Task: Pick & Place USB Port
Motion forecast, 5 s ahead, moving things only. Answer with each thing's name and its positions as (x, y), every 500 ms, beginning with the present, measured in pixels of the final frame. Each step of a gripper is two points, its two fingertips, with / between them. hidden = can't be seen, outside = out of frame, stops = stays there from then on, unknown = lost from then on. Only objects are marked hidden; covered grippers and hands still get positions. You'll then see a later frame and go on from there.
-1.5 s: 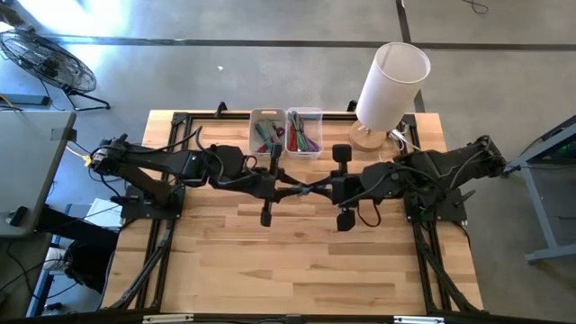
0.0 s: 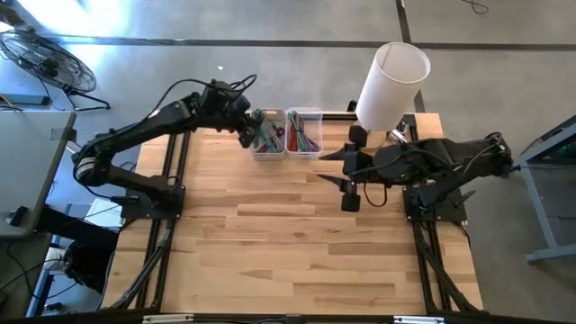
coiled teal USB cable: (257, 122) (261, 125) (264, 129) (267, 134) stops
robot's left gripper: (259, 123)/(259, 123) (257, 119)/(257, 119) (265, 126)/(265, 126) (268, 126)/(271, 128) (270, 113)/(271, 116) (228, 111)/(228, 111) (176, 147)/(176, 147) (176, 150)/(176, 150) (186, 149)/(186, 149) stops
robot's right gripper: (318, 174)/(320, 159) (322, 180)/(323, 166) (325, 180)/(326, 166) (327, 181)/(328, 168) (331, 172)/(332, 162) (371, 149)/(371, 149) (410, 144)/(410, 143) (382, 176)/(382, 176) (369, 190)/(369, 190) (359, 195)/(359, 195) (357, 195)/(357, 195)

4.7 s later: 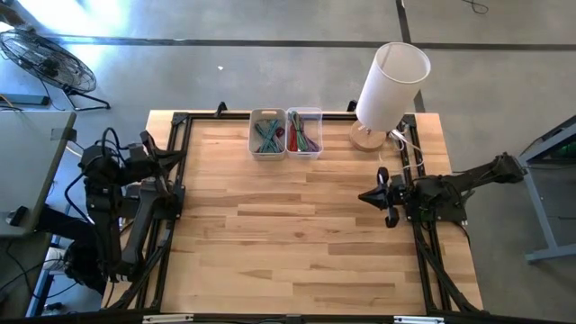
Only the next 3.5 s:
robot's left gripper: (187, 152)/(187, 152) (187, 151)/(187, 151) (186, 151)/(186, 151) (188, 157)/(188, 157) (188, 158)/(188, 158) (186, 167)/(186, 167) (185, 166)/(185, 166) (215, 172)/(215, 172)
robot's right gripper: (358, 197)/(358, 197) (356, 192)/(356, 192) (355, 181)/(355, 181) stops

